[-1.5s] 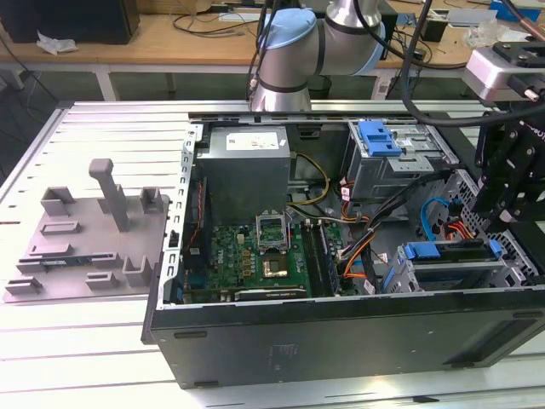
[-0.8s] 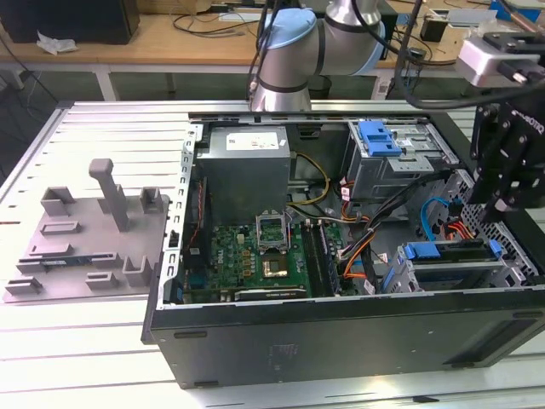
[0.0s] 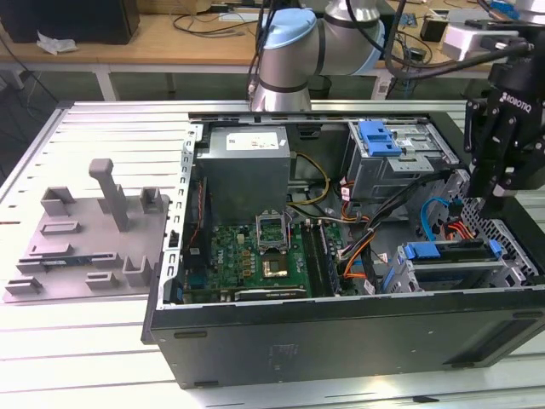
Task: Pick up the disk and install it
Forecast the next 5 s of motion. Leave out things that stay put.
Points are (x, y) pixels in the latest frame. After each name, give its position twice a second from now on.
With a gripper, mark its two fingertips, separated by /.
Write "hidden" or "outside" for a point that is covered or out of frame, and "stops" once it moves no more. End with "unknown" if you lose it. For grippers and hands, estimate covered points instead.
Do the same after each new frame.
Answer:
gripper: (476, 196)/(490, 210) (474, 191)/(488, 203) (475, 194)/(489, 206) (470, 192)/(484, 204) (466, 192)/(478, 203) (462, 192)/(475, 204) (460, 194)/(473, 205) (457, 196)/(469, 207) (454, 199)/(466, 210) (452, 200)/(464, 211) (454, 205)/(459, 210)

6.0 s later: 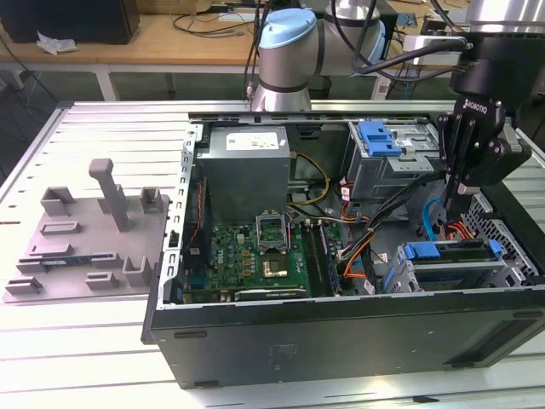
blue SATA cable's black plug: (451, 210) (451, 211) (451, 211) (451, 211) (451, 211) (452, 212) (453, 218) (454, 225) stops
gripper: (454, 208)/(457, 210) (454, 208)/(457, 210) (452, 206)/(455, 209) (452, 206)/(454, 209) (453, 209)/(455, 212) (454, 211)/(456, 214) (456, 214)/(458, 217) (458, 226)/(460, 230) stops

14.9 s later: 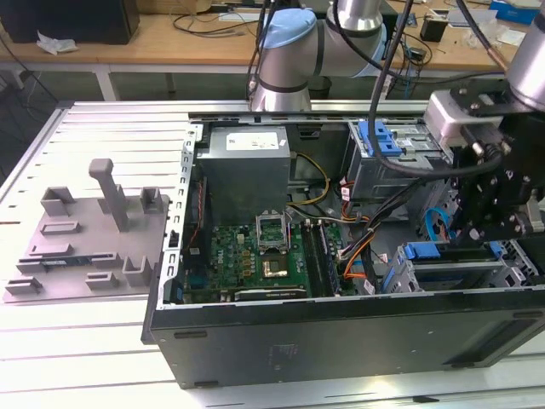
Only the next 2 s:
gripper: (458, 230)/(466, 244) (463, 219)/(471, 233) (468, 210)/(472, 216) (471, 208)/(472, 209) (471, 208)/(471, 209)

